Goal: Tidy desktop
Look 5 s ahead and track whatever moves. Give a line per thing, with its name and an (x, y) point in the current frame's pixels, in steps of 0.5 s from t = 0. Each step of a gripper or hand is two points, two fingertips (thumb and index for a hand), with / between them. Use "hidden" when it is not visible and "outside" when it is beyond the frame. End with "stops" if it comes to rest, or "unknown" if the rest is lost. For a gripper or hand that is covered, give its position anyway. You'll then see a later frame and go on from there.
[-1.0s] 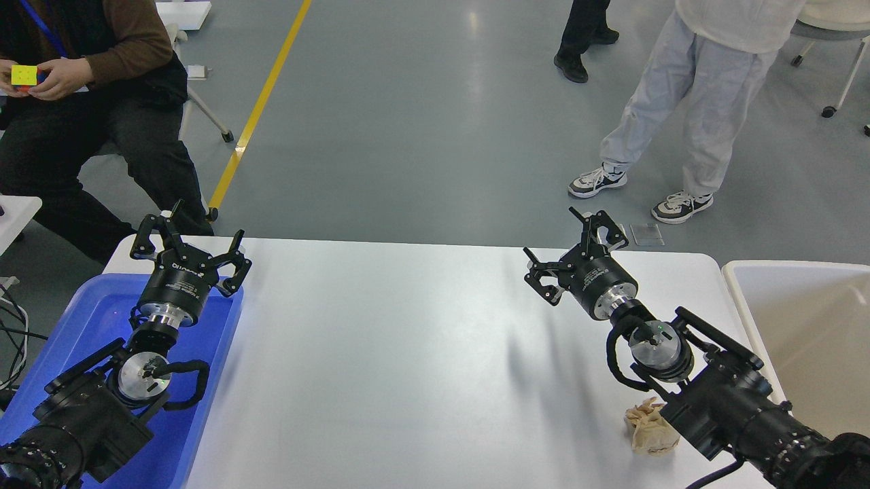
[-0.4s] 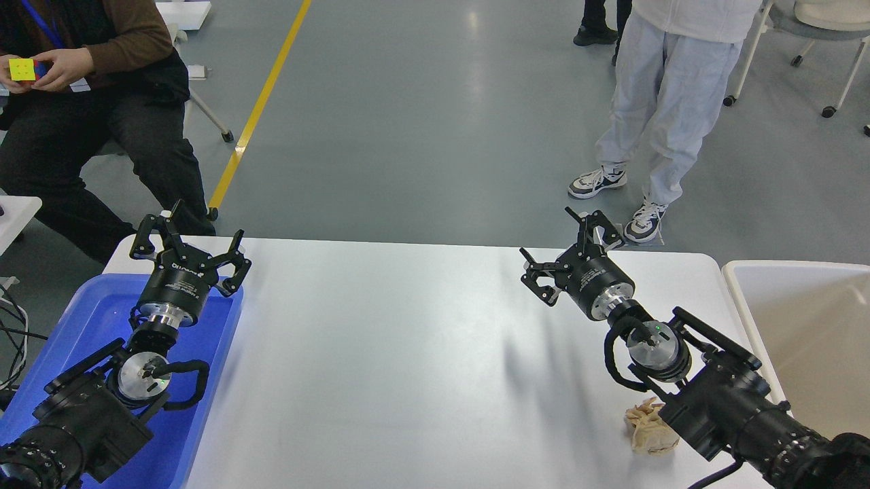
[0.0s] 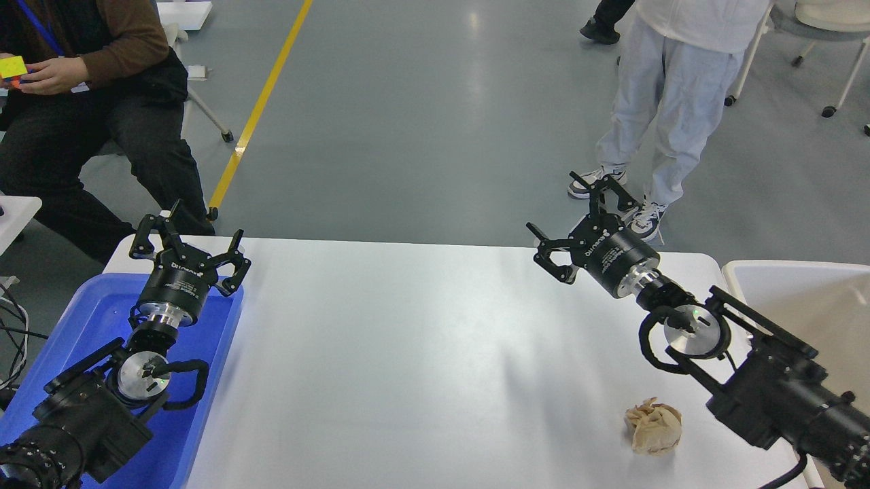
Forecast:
crumpled brown paper ball: (652, 427) (652, 427) (652, 427) (652, 427) (652, 427) (651, 429) (649, 436) (646, 443) (686, 408) (749, 355) (813, 299)
small orange object: hidden hidden hidden (824, 4) (653, 80) hidden hidden hidden hidden hidden hidden
seated person's left-side hand: (8, 56)/(8, 84) (18, 52)/(15, 83) (18, 62)/(14, 89) (9, 60)/(21, 92) (11, 61)/(20, 88) (8, 65)/(22, 90) (10, 65)/(22, 90) (12, 65)/(22, 91) (9, 65)/(24, 91) (9, 62)/(23, 90) (18, 78)/(34, 89)
standing person's left-side hand: outside outside (684, 0)/(693, 4) (803, 4)/(828, 17) (648, 77)/(633, 77) outside outside outside outside outside outside
standing person's right-side hand: outside outside (759, 64)/(761, 79) outside (826, 118)/(818, 128) (845, 218)/(851, 229) outside outside outside outside outside
robot's right gripper: (567, 169)/(526, 214) (583, 147)/(559, 209) (584, 311)/(618, 329) (631, 384)/(673, 375) (616, 404)/(658, 392) (603, 410)/(644, 399) (597, 414)/(631, 403) (612, 414)/(612, 414) (637, 395)/(637, 395) (701, 336)/(701, 336) (785, 253)/(785, 253)

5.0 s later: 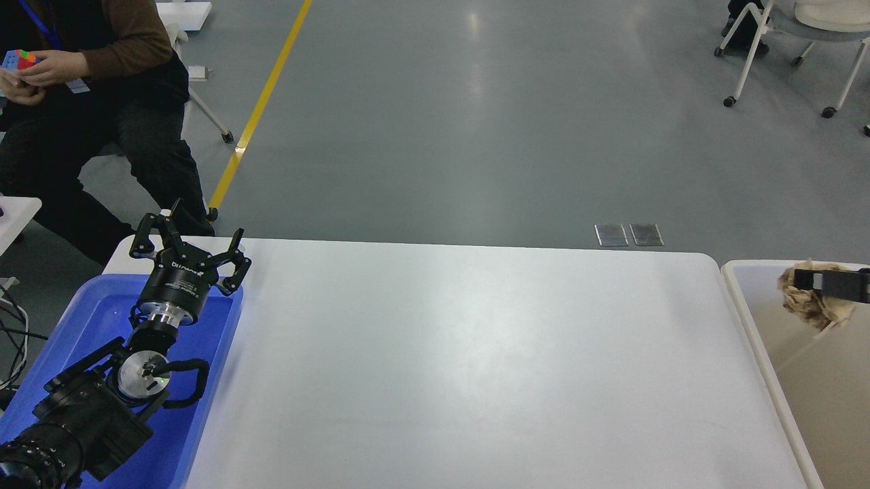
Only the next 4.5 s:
crumpled brown paper ball: (816, 296) (861, 251) hidden hidden hidden hidden hidden hidden hidden hidden
multicolored puzzle cube: (20, 64) (20, 81) (26, 80) (31, 80) (28, 78) (25, 76) (24, 70) (22, 73) (21, 76) (19, 82)
seated person's left-side hand: (19, 82)/(37, 90) (8, 73)/(25, 102) (10, 73)/(20, 98) (22, 67)/(16, 86) (16, 69)/(17, 88) (11, 71)/(18, 90) (9, 75)/(24, 87) (9, 77)/(19, 90) (8, 78)/(15, 92) (5, 83)/(11, 99)
seated person's right-side hand: (31, 54)/(18, 72) (23, 64)/(24, 89) (37, 77)/(25, 94) (31, 69)/(35, 92) (32, 66)/(29, 86) (32, 63)/(23, 79) (33, 58)/(20, 75) (29, 60)/(24, 83) (24, 63)/(27, 91) (29, 69)/(26, 95)
robot's right gripper: (789, 249)/(789, 249) (863, 215)/(863, 215) outside outside outside outside outside/(850, 237) (767, 96)/(705, 138) (642, 109)/(589, 146) (607, 154)/(558, 187)

